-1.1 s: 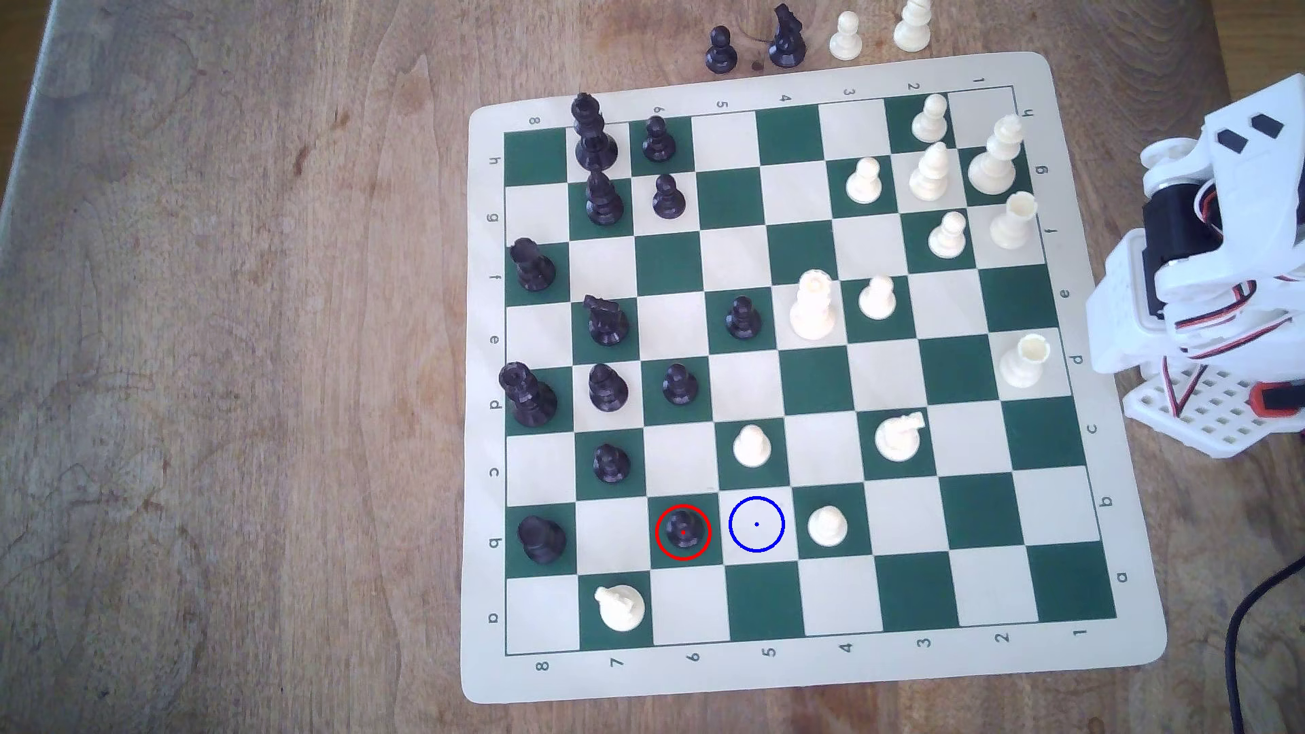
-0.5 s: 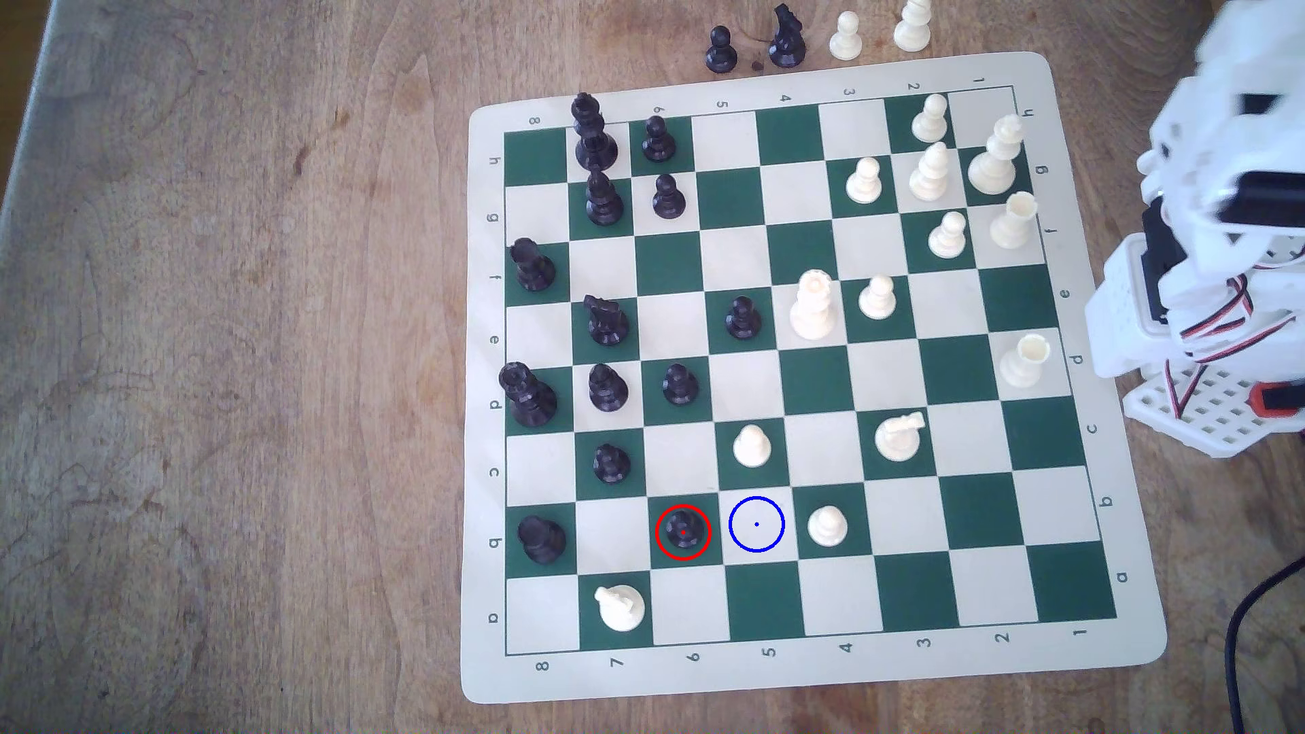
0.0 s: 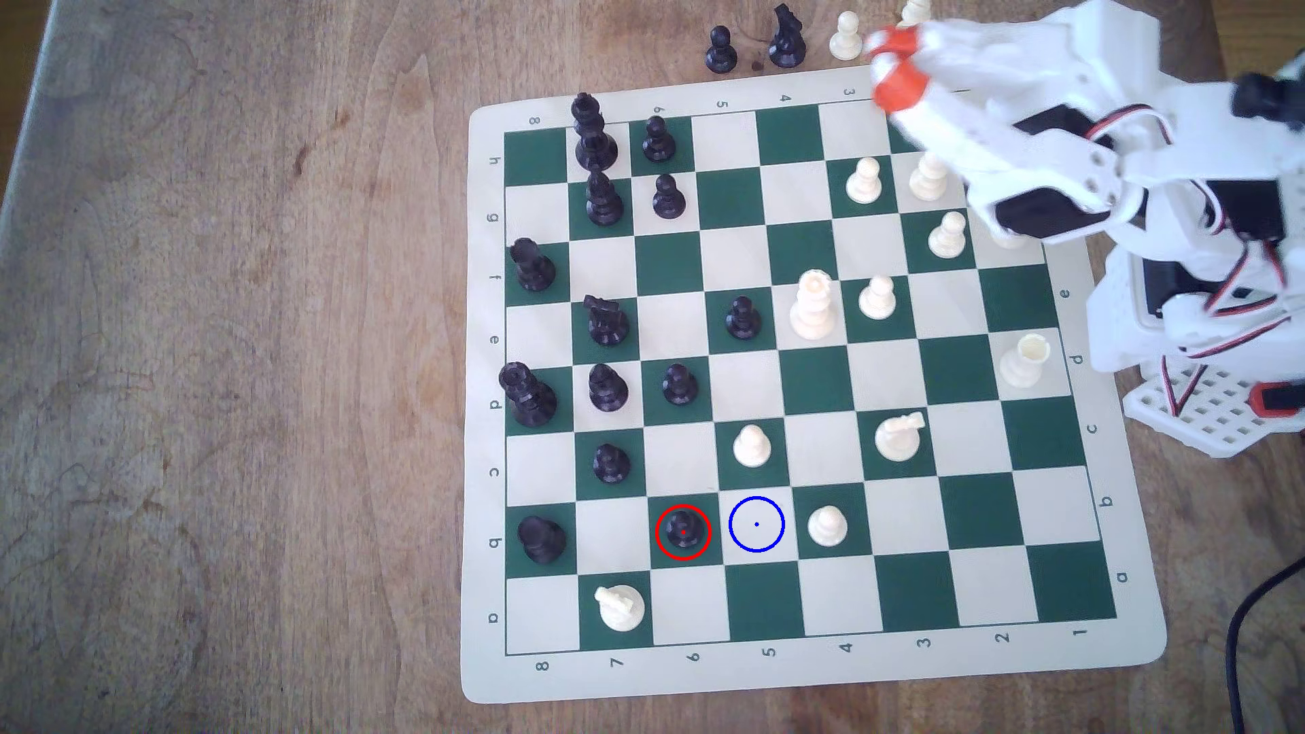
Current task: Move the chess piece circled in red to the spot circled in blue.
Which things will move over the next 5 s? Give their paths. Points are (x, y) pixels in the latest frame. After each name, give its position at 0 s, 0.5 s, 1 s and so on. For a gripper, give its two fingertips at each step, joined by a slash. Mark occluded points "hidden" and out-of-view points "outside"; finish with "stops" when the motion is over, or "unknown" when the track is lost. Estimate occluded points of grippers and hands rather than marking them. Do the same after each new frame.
gripper: (840, 113)/(840, 113) (835, 284)/(829, 253) (830, 421)/(808, 372) (759, 480)/(743, 431) (707, 500)/(696, 452) (682, 515)/(672, 469) (684, 508)/(676, 466) (693, 524)/(684, 486) (682, 539)/(673, 504) (685, 540)/(678, 509) (688, 545)/(684, 531)

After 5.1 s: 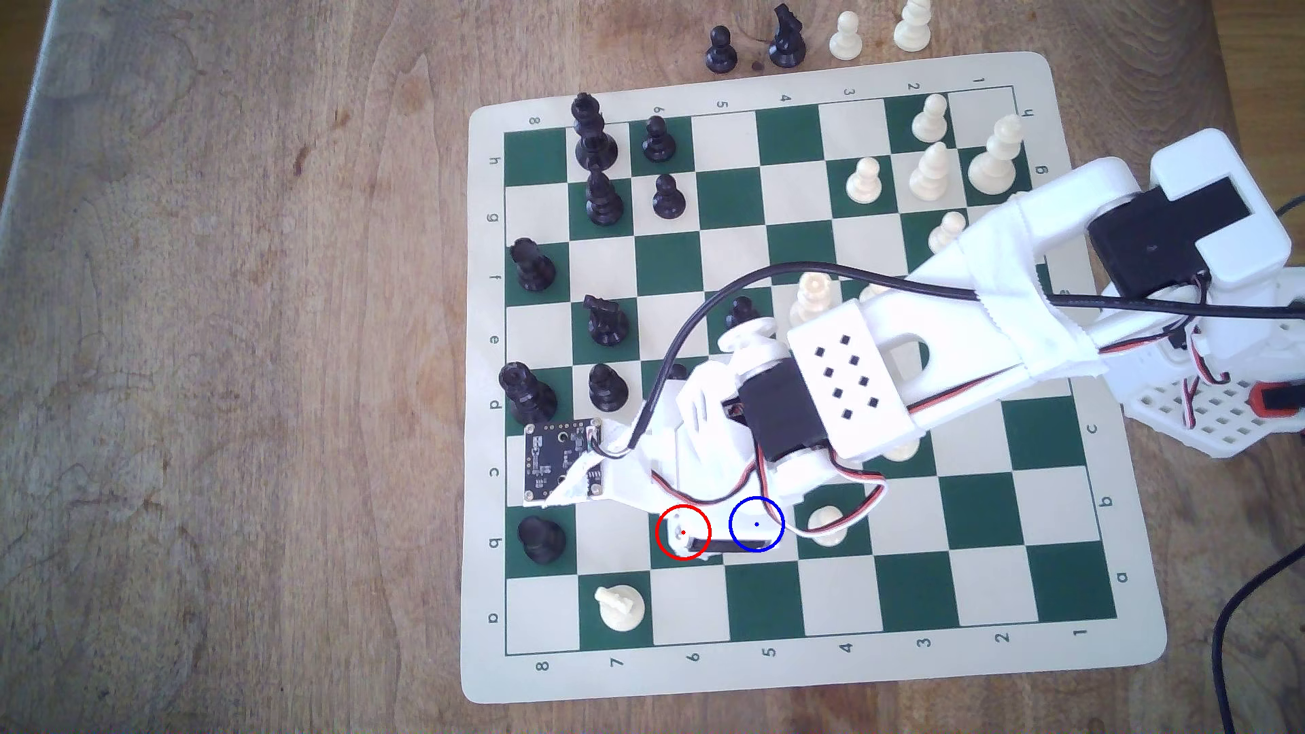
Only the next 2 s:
black pawn: hidden (652, 530) (724, 520) (754, 516) (756, 516)
gripper: (688, 545)/(684, 531) (661, 548)/(657, 534) (750, 531)/(745, 518) (762, 556)/(757, 543) (765, 534)/(760, 521)

